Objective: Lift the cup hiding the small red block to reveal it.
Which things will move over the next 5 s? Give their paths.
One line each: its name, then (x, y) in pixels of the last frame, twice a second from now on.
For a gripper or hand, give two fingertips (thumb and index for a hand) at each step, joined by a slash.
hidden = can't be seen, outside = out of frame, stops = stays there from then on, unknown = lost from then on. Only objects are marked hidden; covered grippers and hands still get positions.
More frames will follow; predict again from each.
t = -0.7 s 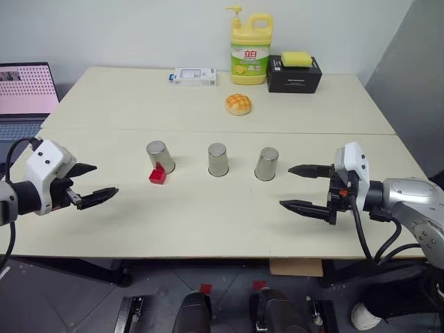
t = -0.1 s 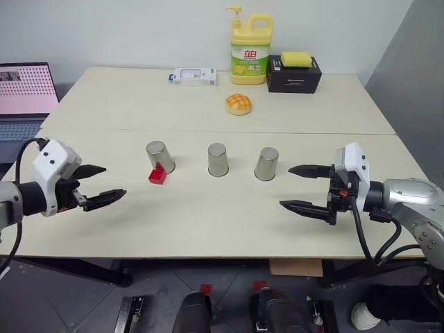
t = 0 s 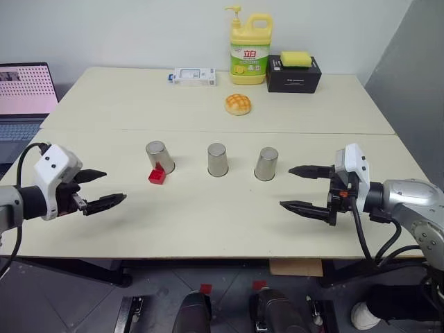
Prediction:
small red block: (157, 177) (157, 177) (157, 177) (157, 177) hidden hidden hidden hidden hidden (207, 164) (204, 164)
steel cup: (160, 157) (160, 157) (160, 157) (158, 164) (172, 168) (207, 159) (207, 159) (207, 159) (204, 153) (205, 145) (228, 149)
steel cup: (218, 160) (218, 160) (218, 160) (218, 160) (194, 159) (146, 157) (146, 157) (146, 157) (146, 157) (146, 157) (142, 157)
left gripper: (127, 196)/(107, 173) (127, 195)/(107, 173) (128, 194)/(107, 172) (128, 194)/(108, 172) (129, 193)/(108, 170) (133, 192)/(113, 169) (142, 190)/(124, 166) (147, 190)/(129, 167) (150, 191)/(133, 168) (155, 189)/(138, 166) (162, 187)/(145, 162)
right gripper: (280, 203)/(288, 171) (280, 204)/(288, 172) (280, 205)/(289, 173) (280, 205)/(289, 173) (280, 203)/(288, 171) (274, 200)/(283, 168) (228, 177)/(241, 149) (199, 158)/(211, 140) (192, 150)/(203, 136) (193, 144)/(204, 131) (217, 147)/(227, 134)
hand on the left: outside outside outside outside (199, 146)/(187, 129) (148, 141)/(134, 129) outside (436, 158)/(431, 153) outside outside outside
hand on the right: outside outside (182, 138)/(163, 133) (165, 165)/(142, 154) (179, 172)/(158, 163) (233, 148)/(216, 143) outside outside outside outside outside

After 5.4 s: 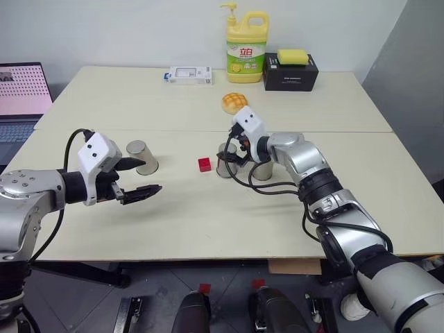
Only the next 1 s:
left gripper: (163, 187)/(146, 162) (154, 191)/(137, 166) (144, 196)/(125, 171)
right gripper: (216, 155)/(229, 135) (229, 164)/(244, 141) (248, 189)/(262, 163)

